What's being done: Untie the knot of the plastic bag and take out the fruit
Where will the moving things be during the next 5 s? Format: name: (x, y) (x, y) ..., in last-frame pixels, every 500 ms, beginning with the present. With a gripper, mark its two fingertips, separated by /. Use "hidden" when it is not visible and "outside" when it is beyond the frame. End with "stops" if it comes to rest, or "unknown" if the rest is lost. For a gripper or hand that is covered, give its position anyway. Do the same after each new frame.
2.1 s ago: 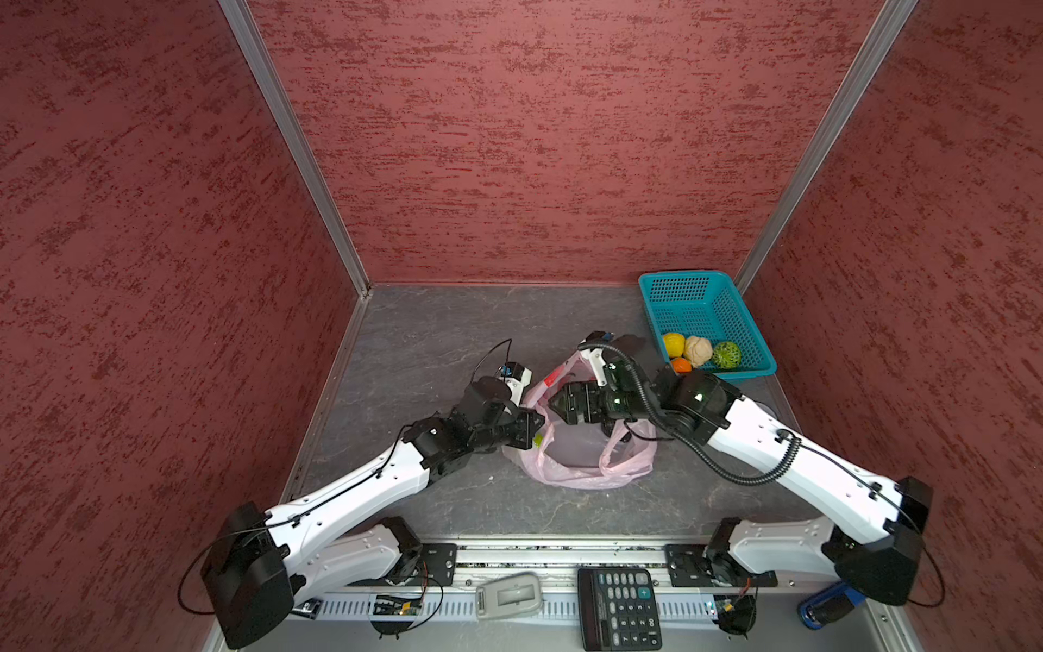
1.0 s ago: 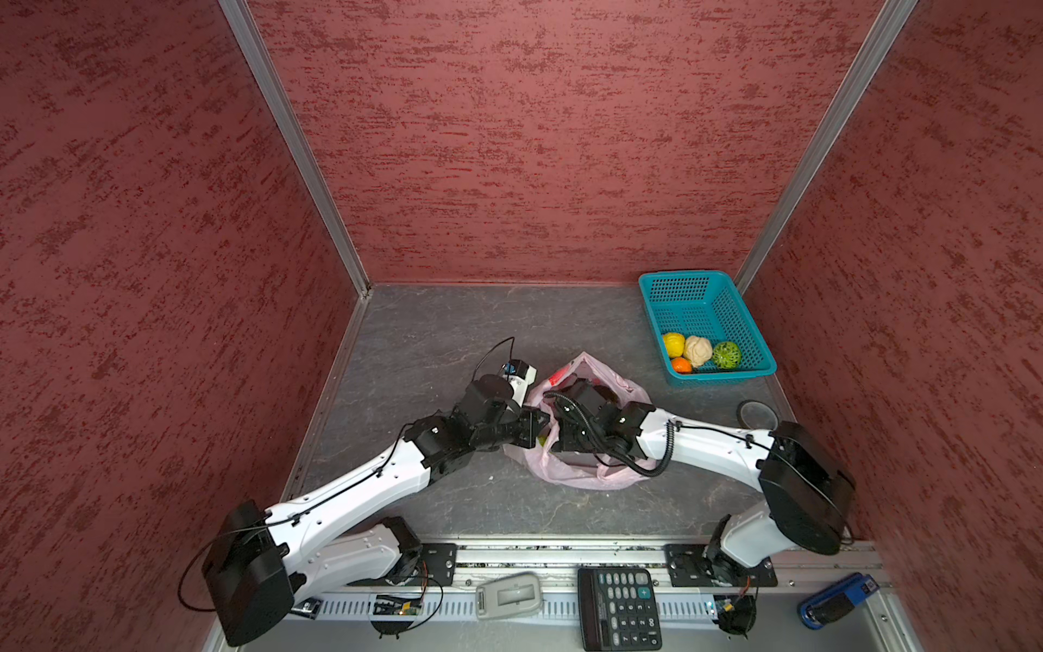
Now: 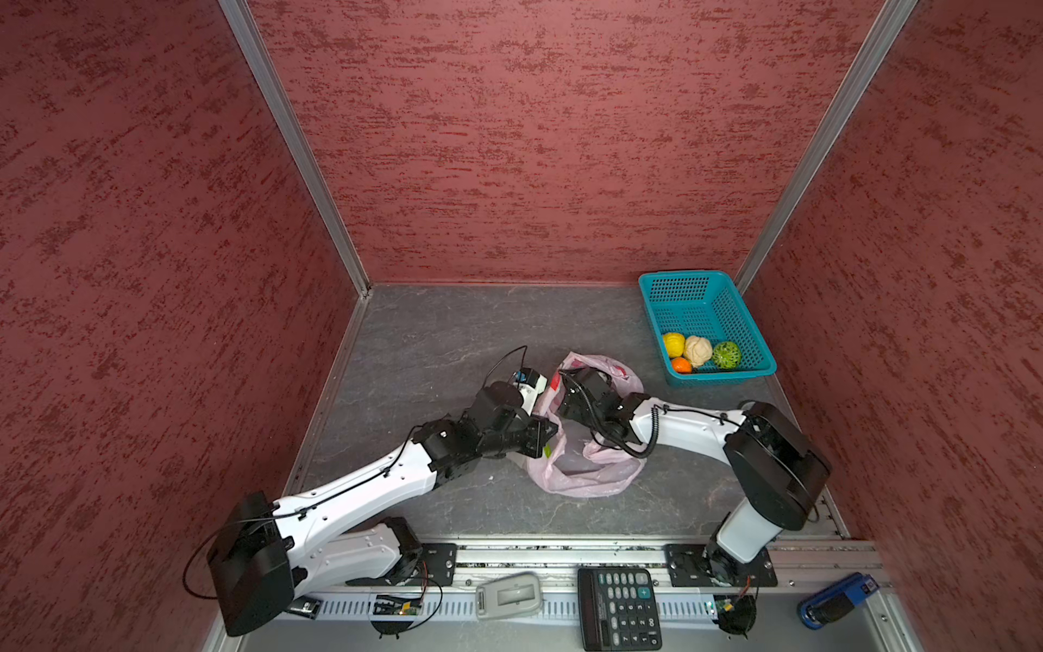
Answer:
dark green avocado: hidden hidden hidden hidden (564, 399) (554, 410) (547, 420) (572, 370) (658, 316) hidden (683, 314)
robot's left gripper: (556, 429)/(557, 429) (556, 429)/(557, 429) (555, 425)/(555, 426) (550, 421)/(551, 422) (543, 419)/(544, 419) (538, 421)/(539, 421) (535, 421)/(535, 421) (537, 423)/(537, 423) (539, 426)/(539, 426) stops
robot's right gripper: (565, 400)/(593, 413) (566, 402)/(586, 411) (552, 402)/(572, 409) (553, 402)/(575, 407) (555, 405)/(578, 408) (543, 426)/(567, 421) (541, 442)/(563, 431) (551, 381)/(574, 375) (659, 321)/(681, 330) (682, 306)/(699, 317) (675, 310)/(698, 324)

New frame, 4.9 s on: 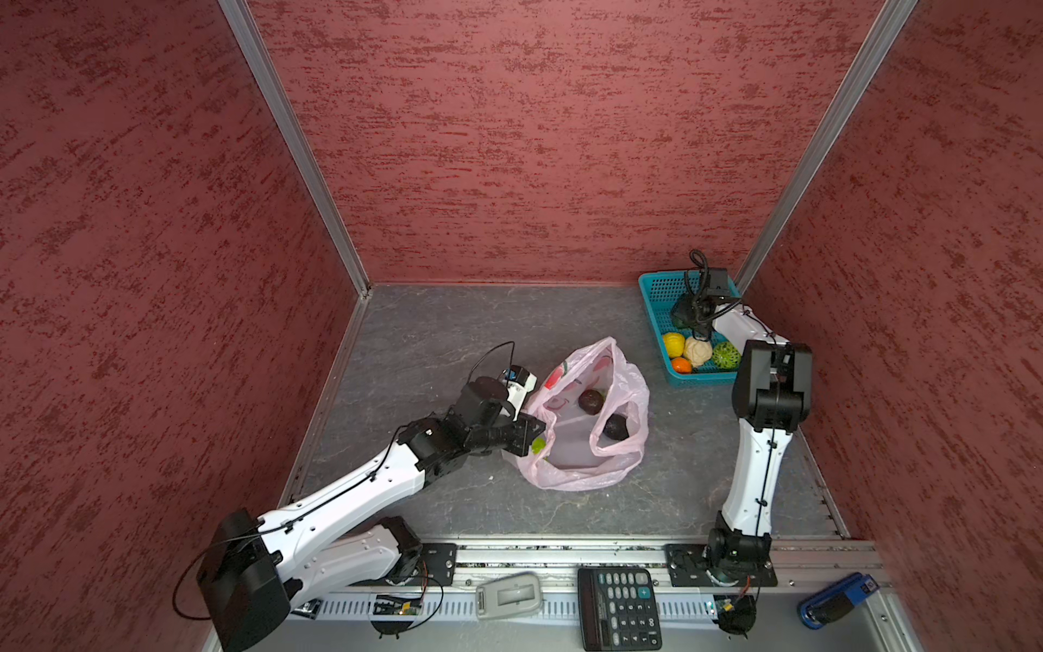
bright green spotted fruit: (536, 443) (539, 441) (548, 442) (552, 443) (553, 442) (557, 440) stops
robot's left gripper: (544, 427)/(545, 427) (545, 425)/(546, 425) (549, 422)/(550, 422) (549, 418)/(550, 419) (548, 416)/(549, 416) (548, 414)/(549, 415) (546, 413)/(547, 413) (550, 413)/(550, 413) (562, 423)/(563, 423) (569, 433)/(569, 433) (572, 431)/(572, 431)
robot's right gripper: (676, 309)/(697, 322) (675, 306)/(702, 321) (641, 323)/(672, 334) (593, 368)/(624, 373) (568, 401)/(598, 405) (596, 421)/(630, 416) (577, 445)/(610, 431) (567, 446)/(600, 434) (583, 419)/(618, 421) (597, 414)/(632, 418) (592, 412)/(625, 415)

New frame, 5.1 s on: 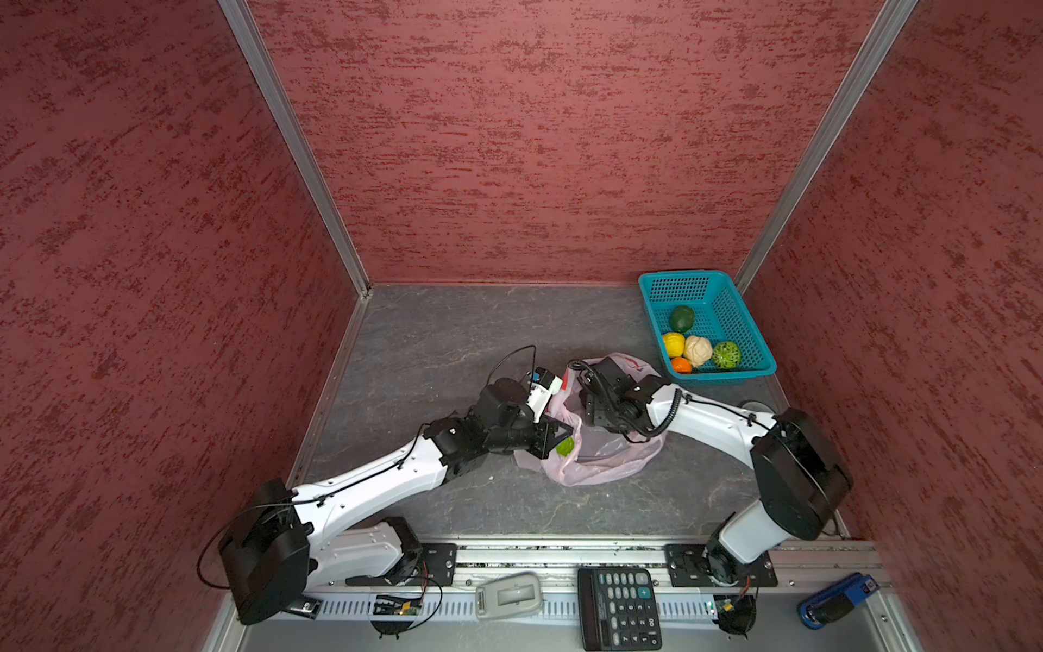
blackish round fruit: hidden hidden hidden hidden hidden hidden (572, 428) (569, 435) (570, 399) (627, 339) (684, 319)
robot's left gripper: (572, 431)/(572, 431) (572, 431)/(572, 432) (570, 433)/(570, 434) (568, 431)/(569, 431) (560, 419)/(561, 419) (559, 419)/(559, 419) (546, 416)/(547, 416) stops
robot's right gripper: (592, 414)/(626, 417) (592, 416)/(626, 418) (595, 416)/(621, 416) (587, 413)/(613, 411) (573, 427)/(599, 422) (559, 418)/(584, 414) (567, 440)/(591, 433) (559, 440)/(581, 428) (551, 412)/(574, 400) (626, 332)/(652, 334) (674, 314)/(696, 325)

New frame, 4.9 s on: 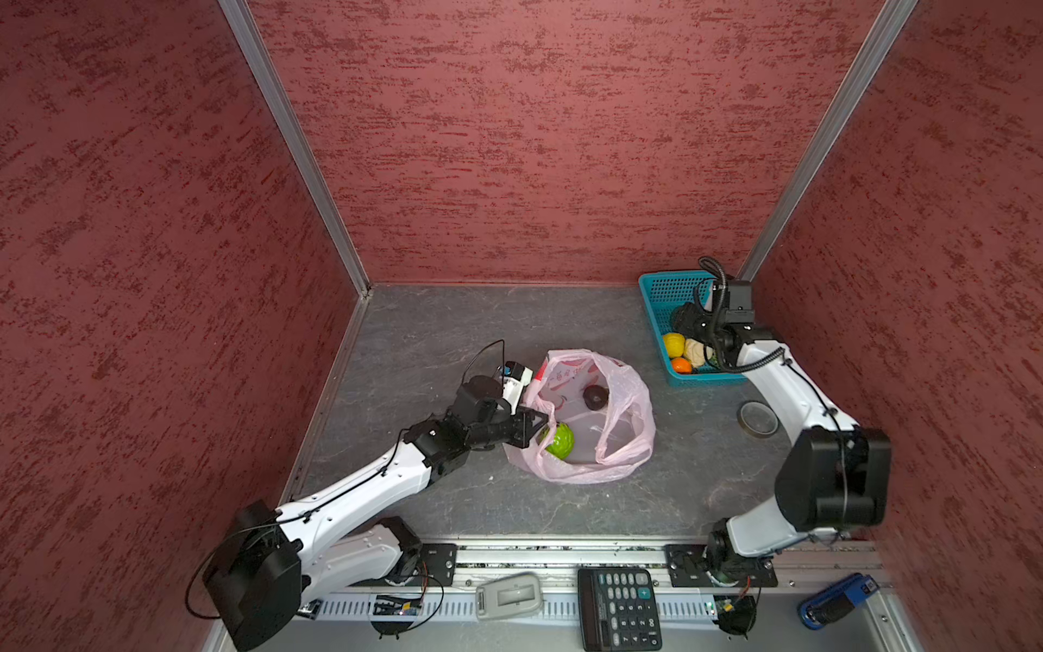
dark green avocado: (683, 318) hidden hidden hidden (704, 316) stops
robot's right gripper: (675, 315)/(699, 326) (665, 305)/(688, 316) (663, 305)/(690, 318) (624, 331)/(656, 339) (571, 382)/(602, 384) (563, 408)/(594, 413) (555, 425)/(588, 427) (575, 399)/(609, 409) (581, 384)/(612, 396) (588, 384)/(610, 394) (585, 385)/(604, 392)

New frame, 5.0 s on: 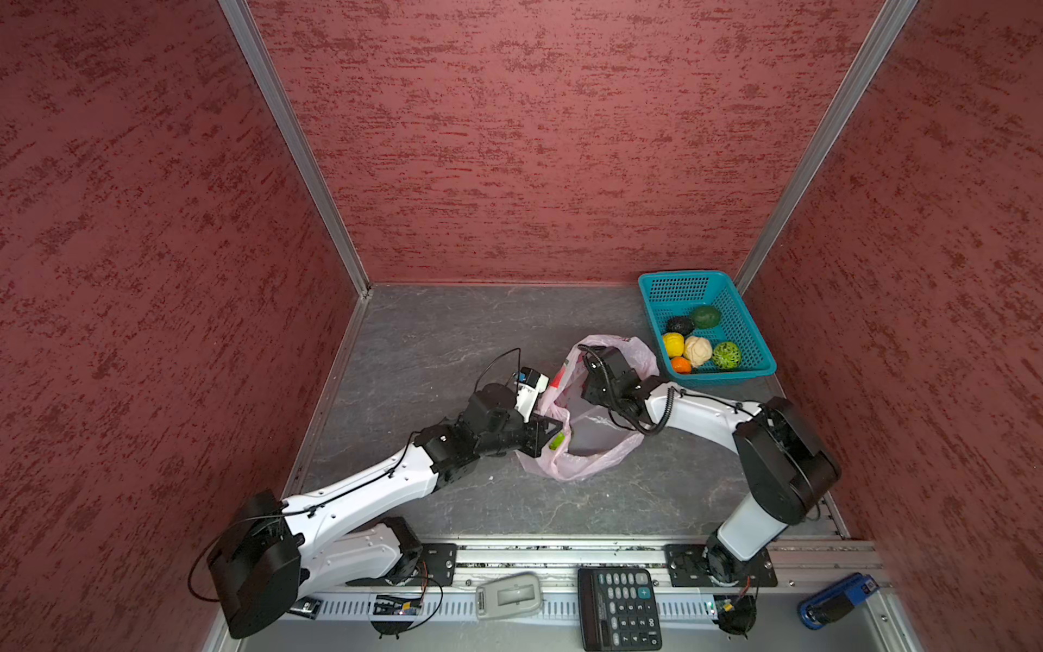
dark maroon round fruit: hidden hidden (585, 414) (590, 389) (656, 344) (703, 337) (711, 335) (716, 335) hidden hidden hidden
robot's right gripper: (585, 385)/(604, 392) (561, 405)/(582, 409) (571, 416)/(593, 418) (574, 384)/(597, 387) (653, 331)/(673, 342) (700, 329)/(716, 343) (719, 313)/(737, 329) (717, 313)/(741, 333) (693, 317)/(719, 334) (634, 345)/(663, 355) (585, 386)/(615, 388)

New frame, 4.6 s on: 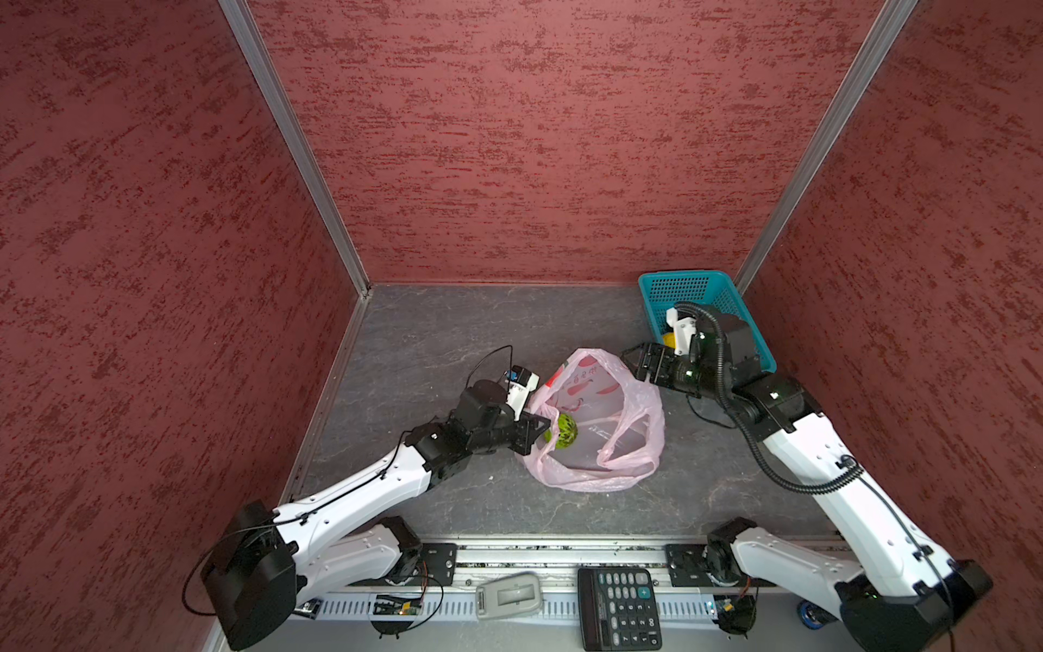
pink plastic bag: (596, 422) (591, 427) (586, 431) (582, 435) (578, 440) (575, 443) (573, 441) (568, 433) stops
bright green spotted fruit: (562, 430) (561, 431) (559, 432) hidden hidden hidden hidden (541, 433) (545, 423) (535, 392) (569, 349)
robot's left gripper: (549, 423)/(549, 423) (547, 423)/(548, 423) (543, 433)/(543, 433) (537, 444)/(538, 444) (530, 444)/(530, 444) (526, 450)/(526, 451) (523, 451)/(523, 451) (520, 437)/(521, 437) stops
robot's right gripper: (621, 356)/(650, 364) (573, 396)/(604, 396) (561, 431)/(594, 430) (550, 438)/(583, 437) (544, 444)/(578, 443) (531, 440)/(568, 440) (532, 436)/(562, 436) (528, 441)/(558, 438) (532, 435)/(563, 431) (515, 405)/(545, 401) (550, 357)/(580, 360)

